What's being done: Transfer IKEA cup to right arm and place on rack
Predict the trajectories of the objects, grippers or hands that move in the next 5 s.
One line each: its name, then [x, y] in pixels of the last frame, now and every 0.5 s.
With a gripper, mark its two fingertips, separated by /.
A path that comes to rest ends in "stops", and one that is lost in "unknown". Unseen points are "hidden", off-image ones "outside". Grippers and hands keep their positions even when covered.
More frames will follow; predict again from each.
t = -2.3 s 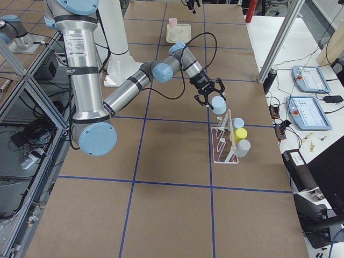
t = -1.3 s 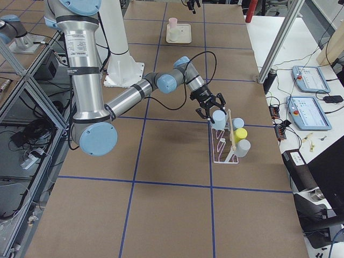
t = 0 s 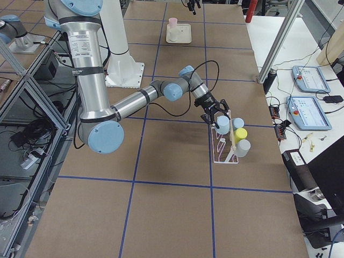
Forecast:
light blue cup: [223, 125] [223, 126] [222, 128] [220, 133] stops
robot's left gripper: [199, 9]/[195, 16] [199, 9]/[195, 15] [199, 9]/[195, 15] [199, 9]/[195, 15] [199, 10]/[195, 16] [199, 12]/[195, 18] [192, 18]/[186, 22] [181, 25]/[176, 28] [179, 25]/[173, 29] [179, 28]/[174, 31] [178, 30]/[176, 32]
robot's right gripper: [219, 128]/[229, 120] [219, 129]/[229, 121] [219, 130]/[229, 122] [218, 130]/[229, 120] [216, 124]/[229, 114] [208, 110]/[222, 105] [196, 90]/[209, 93] [186, 84]/[197, 89] stops

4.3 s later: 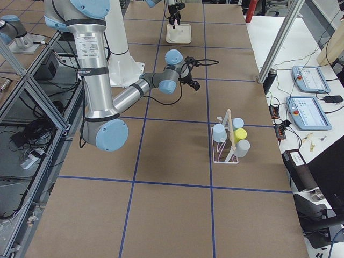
cream cup: [174, 35] [174, 35] [174, 34] [175, 34] [178, 32] [181, 31] [181, 32] [178, 35] [175, 39] [173, 42] [171, 44]
robot's left gripper: [179, 27]/[174, 30] [178, 29]/[175, 32] [178, 31]/[176, 32] [177, 31]/[177, 31] [179, 29]/[179, 29] [184, 27]/[184, 27] [184, 27]/[184, 27] [179, 34]/[179, 33] [175, 39]/[175, 39] [173, 41]/[173, 41] [171, 44]/[171, 44]
robot's right gripper: [185, 84]/[197, 90] [185, 84]/[197, 89] [185, 83]/[197, 89] [186, 84]/[197, 89] [185, 83]/[197, 88] [180, 78]/[192, 83] [172, 65]/[184, 69] [167, 56]/[178, 60] [164, 51]/[176, 55] stops

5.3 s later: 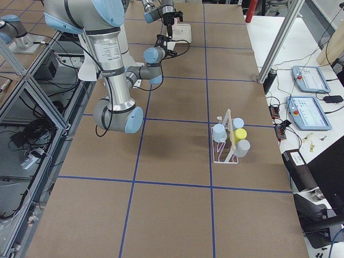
cream cup: [171, 44] [173, 45] [174, 46] [182, 55] [193, 65] [203, 74] [211, 84] [215, 96] [218, 105] [218, 109] [217, 112]
robot's left gripper: [171, 44]/[171, 44] [171, 44]/[171, 44] [174, 42]/[173, 40] [183, 33]/[179, 32] [188, 19]/[183, 20] stops
robot's right gripper: [163, 48]/[174, 52] [165, 49]/[174, 51] [168, 49]/[176, 52] [177, 60]/[185, 62] [188, 65]/[196, 66] [199, 76]/[208, 75] [207, 88]/[217, 84] [214, 100]/[225, 93] [213, 109]/[224, 104] [213, 114]/[224, 109] [213, 116]/[224, 110]

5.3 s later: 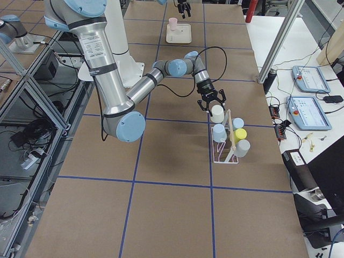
cream cup: [217, 114] [218, 115] [219, 117] [218, 119] [219, 122] stops
robot's left gripper: [189, 18]/[184, 20] [189, 18]/[184, 20] [189, 18]/[184, 20] [189, 19]/[184, 20] [189, 19]/[184, 20] [189, 19]/[184, 20] [189, 19]/[184, 21] [185, 14]/[180, 17] [182, 12]/[177, 17] [179, 16]/[175, 20] [177, 19]/[174, 22]
robot's right gripper: [213, 117]/[224, 111] [212, 118]/[224, 113] [214, 120]/[225, 114] [213, 122]/[224, 117] [211, 122]/[222, 116] [211, 119]/[224, 112] [208, 104]/[222, 97] [200, 90]/[214, 87] [195, 72]/[207, 74] [190, 61]/[201, 66] [188, 61]/[199, 66]

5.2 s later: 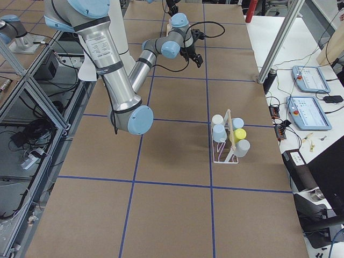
pink cup: [173, 24] hidden hidden [183, 23] [184, 23] [184, 29] [183, 37] [182, 43] [181, 46] stops
robot's left gripper: [177, 20]/[175, 22] [175, 23]/[175, 23] [181, 21]/[181, 21] [187, 20]/[187, 20] [188, 20]/[188, 20] [185, 28]/[185, 28] [183, 37]/[183, 37] [183, 44]/[183, 44] [182, 47]/[182, 47] stops
robot's right gripper: [188, 61]/[199, 67] [188, 62]/[198, 68] [186, 62]/[197, 68] [184, 59]/[195, 64] [180, 59]/[191, 63] [175, 58]/[186, 62] [173, 54]/[184, 58] [172, 53]/[184, 56] stops

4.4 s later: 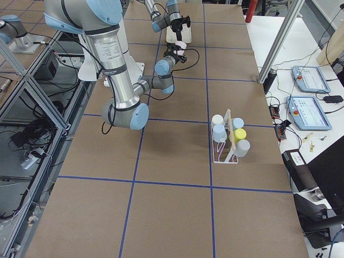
pink cup: [180, 48] [180, 48] [180, 48] [182, 50] [188, 59] [195, 72] [201, 85] [207, 101] [212, 116] [217, 129] [220, 133]
robot's left gripper: [181, 48]/[181, 48] [181, 48]/[181, 48] [181, 48]/[181, 48] [182, 48]/[182, 45] [187, 41]/[185, 39] [193, 25]/[188, 25] [196, 9]/[190, 12] [195, 6]/[189, 10] stops
robot's right gripper: [173, 52]/[184, 56] [173, 51]/[184, 55] [174, 51]/[183, 54] [175, 53]/[183, 55] [185, 64]/[193, 66] [198, 78]/[206, 79] [195, 89]/[205, 87] [191, 113]/[203, 108] [196, 131]/[209, 125] [212, 131]/[223, 125] [217, 135]/[228, 128]

